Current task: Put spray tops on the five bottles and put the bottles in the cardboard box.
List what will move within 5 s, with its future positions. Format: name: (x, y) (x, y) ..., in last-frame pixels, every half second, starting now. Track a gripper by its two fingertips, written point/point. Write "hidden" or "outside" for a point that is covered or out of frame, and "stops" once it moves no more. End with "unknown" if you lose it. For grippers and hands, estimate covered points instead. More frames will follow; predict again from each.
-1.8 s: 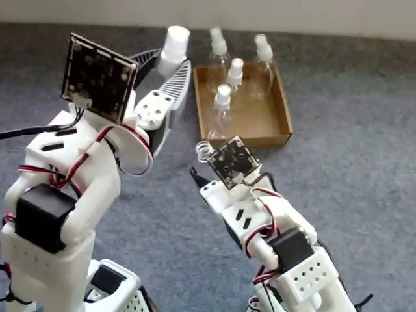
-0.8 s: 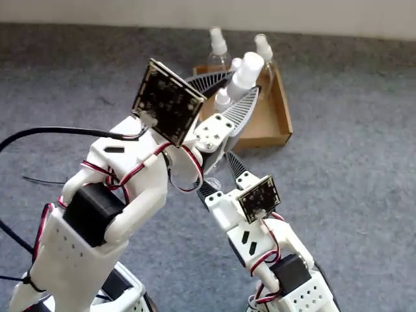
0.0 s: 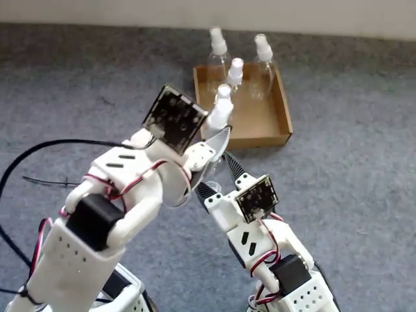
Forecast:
white spray top: (217, 121) (207, 151) (207, 151) hidden hidden hidden (246, 114) (252, 88) (236, 103) (244, 110) (278, 79)
clear plastic bottle: (211, 174) (211, 174) (211, 174) (212, 175) (214, 175) (226, 170) (240, 150) (239, 135) (229, 157) (231, 158) (261, 123)
left gripper: (209, 117)/(231, 126) (187, 107)/(221, 116) (178, 117)/(201, 122) (204, 122)/(225, 130) (229, 125)/(252, 135) (182, 106)/(204, 113) (156, 112)/(179, 119) (172, 143)/(202, 164) (193, 150)/(229, 190) (188, 147)/(227, 185) (179, 146)/(222, 181)
right gripper: (191, 169)/(221, 151) (191, 170)/(218, 149) (191, 168)/(220, 150) (192, 170)/(222, 153) (192, 170)/(224, 155) (209, 167)/(241, 151) (226, 141)/(260, 130) (225, 115)/(262, 109) (211, 136)/(246, 129) (215, 138)/(253, 131) (254, 103)/(288, 100)

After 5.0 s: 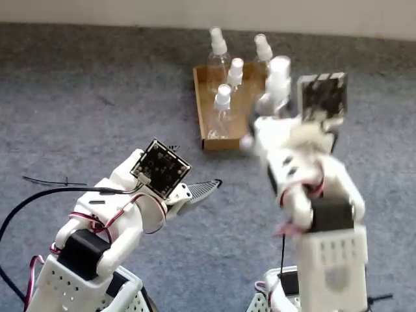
white spray top: (278, 79) (285, 57) (283, 54) (272, 80) (272, 78) (276, 79) (277, 80) hidden hidden hidden (271, 83)
clear plastic bottle: (261, 123) (270, 95) (271, 90) (266, 112) stops
left gripper: (179, 146)/(222, 181) (152, 149)/(194, 170) (140, 149)/(181, 164) (140, 149)/(181, 164) (140, 149)/(181, 164) (140, 149)/(181, 164) (140, 149)/(181, 164) (140, 149)/(181, 164) (137, 150)/(179, 165) (121, 157)/(167, 170) (116, 169)/(148, 176)
right gripper: (254, 103)/(288, 100) (260, 77)/(291, 75) (261, 73)/(289, 71) (254, 96)/(281, 95) (254, 93)/(280, 92) (257, 94)/(284, 93) (259, 90)/(289, 88) (258, 71)/(289, 69) (257, 69)/(285, 67) (259, 117)/(277, 116) (260, 162)/(269, 162)

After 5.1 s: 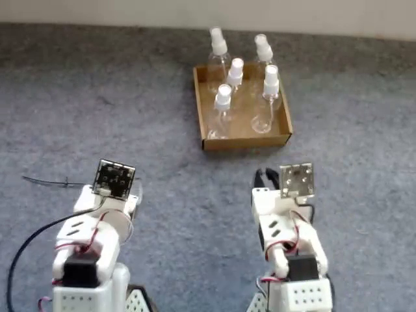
left gripper: (124, 176)/(139, 179) (123, 196)/(136, 200) (122, 209)/(135, 212) stops
right gripper: (259, 170)/(268, 169) (258, 198)/(267, 198) (257, 216)/(266, 215) stops

